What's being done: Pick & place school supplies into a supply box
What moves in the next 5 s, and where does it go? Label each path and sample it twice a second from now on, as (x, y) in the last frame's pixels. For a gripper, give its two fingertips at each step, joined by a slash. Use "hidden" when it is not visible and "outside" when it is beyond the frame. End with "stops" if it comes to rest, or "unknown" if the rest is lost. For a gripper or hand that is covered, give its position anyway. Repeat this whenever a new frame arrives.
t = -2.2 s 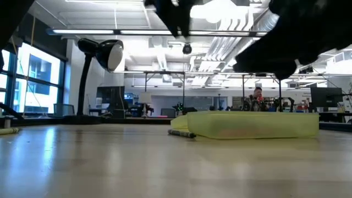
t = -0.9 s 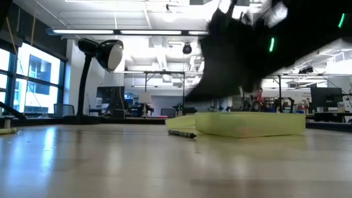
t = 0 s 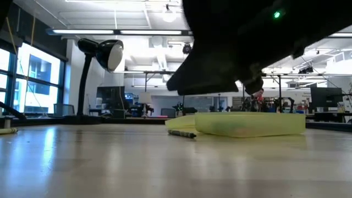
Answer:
translucent yellow supply box: (237, 124) (238, 125) (240, 125) (242, 124) stops
robot's right gripper: (171, 86)/(179, 89) (173, 121)/(182, 120) (166, 119)/(174, 119) (156, 92)/(164, 96) (165, 106)/(173, 108) (180, 117)/(187, 117) (172, 124)/(179, 125) (179, 125)/(185, 124) (178, 126)/(185, 126) (180, 140)/(185, 137) (183, 138)/(184, 137)

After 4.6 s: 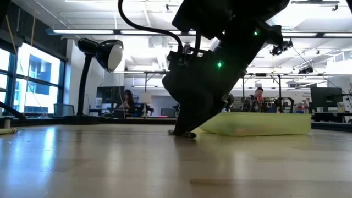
black crayon: (182, 134) (187, 133) (244, 78) (259, 104) (256, 112) (254, 118) hidden hidden hidden hidden hidden
robot's left gripper: outside outside outside outside outside outside outside outside outside (10, 56)/(28, 51) outside/(13, 88)
robot's right gripper: (181, 140)/(185, 138) (185, 133)/(185, 133) (237, 78)/(237, 78) (256, 103)/(256, 103) (259, 115)/(259, 115) (250, 110)/(252, 110) (225, 57)/(224, 63) (235, 37)/(232, 46) (244, 14)/(240, 23) (246, 32)/(243, 39) (244, 33)/(241, 41)

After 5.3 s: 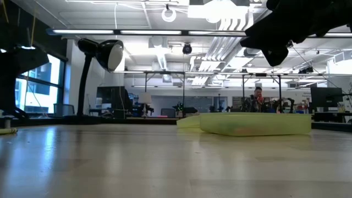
yellow crayon: (7, 131) (7, 131) hidden hidden hidden (113, 60) (166, 72) (234, 101) hidden hidden hidden
robot's left gripper: outside/(10, 111) outside/(4, 133) outside/(13, 142) outside/(0, 146) (4, 144)/(8, 145) (63, 113)/(65, 112) (209, 49)/(211, 48) (237, 97)/(240, 96) (233, 107)/(241, 103) (221, 86)/(229, 80) (153, 17)/(160, 15)
robot's right gripper: (245, 34)/(242, 41) (245, 35)/(242, 42) (245, 35)/(242, 42) (246, 35)/(243, 42) (247, 34)/(244, 42) (247, 33)/(244, 41) (255, 22)/(252, 29) (270, 28)/(267, 34) (271, 31)/(268, 37) (277, 47)/(274, 52) (276, 49)/(273, 55)

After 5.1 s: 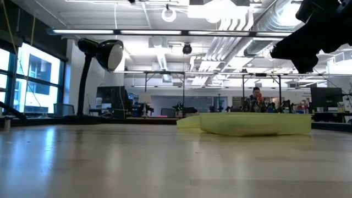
robot's left gripper: (135, 6)/(143, 3) outside (133, 57)/(141, 47) (164, 69)/(177, 62) (97, 31)/(107, 29) (25, 44)/(39, 41) outside/(13, 72) outside outside (1, 137)/(14, 137) (1, 140)/(13, 141)
robot's right gripper: (276, 47)/(273, 53) (274, 41)/(271, 48) (274, 41)/(271, 48) (274, 42)/(271, 48) (274, 43)/(271, 48) (273, 43)/(270, 49) (273, 42)/(270, 48) (270, 41)/(267, 47) (269, 38)/(266, 44) stops

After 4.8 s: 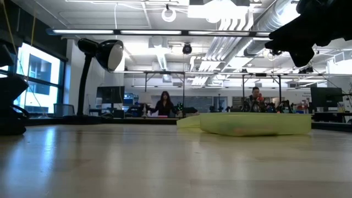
green crayon: hidden hidden hidden hidden hidden (172, 77) (237, 91) (239, 102) hidden hidden hidden
robot's left gripper: (8, 141)/(20, 142) outside outside/(5, 146) (6, 143)/(8, 143) (105, 76)/(107, 75) (205, 74)/(207, 73) (240, 87)/(242, 86) (239, 105)/(243, 103) (238, 103)/(246, 99) (226, 82)/(233, 77) (192, 80)/(193, 79)
robot's right gripper: (268, 37)/(266, 44) (268, 37)/(266, 43) (268, 36)/(266, 42) (268, 36)/(266, 42) (268, 35)/(266, 42) (269, 33)/(267, 39) (265, 41)/(264, 45) (266, 40)/(264, 45) (266, 40)/(264, 45) (261, 45)/(262, 48) (261, 73)/(261, 73)

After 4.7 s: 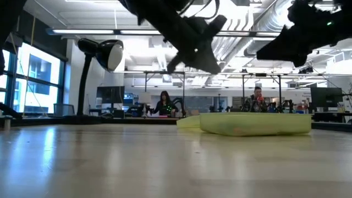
translucent yellow supply box: (244, 124) (244, 124) (244, 124) (244, 124) (244, 124) (244, 123) (245, 121) (246, 118) (250, 113) (254, 109) (258, 107)
robot's left gripper: (217, 73)/(221, 70) (164, 96)/(166, 96) (170, 119)/(173, 118) (178, 121)/(180, 120) (177, 127)/(178, 127) (181, 122)/(182, 122) (186, 118)/(187, 117) (184, 119)/(186, 118) (192, 110)/(193, 109) (199, 105)/(200, 105) (204, 96)/(205, 96)
robot's right gripper: (256, 53)/(257, 55) (262, 85)/(263, 85) (264, 110)/(264, 110) (258, 123)/(258, 123) (253, 125)/(253, 125) (244, 120)/(244, 120) (242, 119)/(242, 119) (244, 107)/(244, 107) (251, 96)/(251, 96) (261, 88)/(261, 88) (270, 81)/(270, 81)

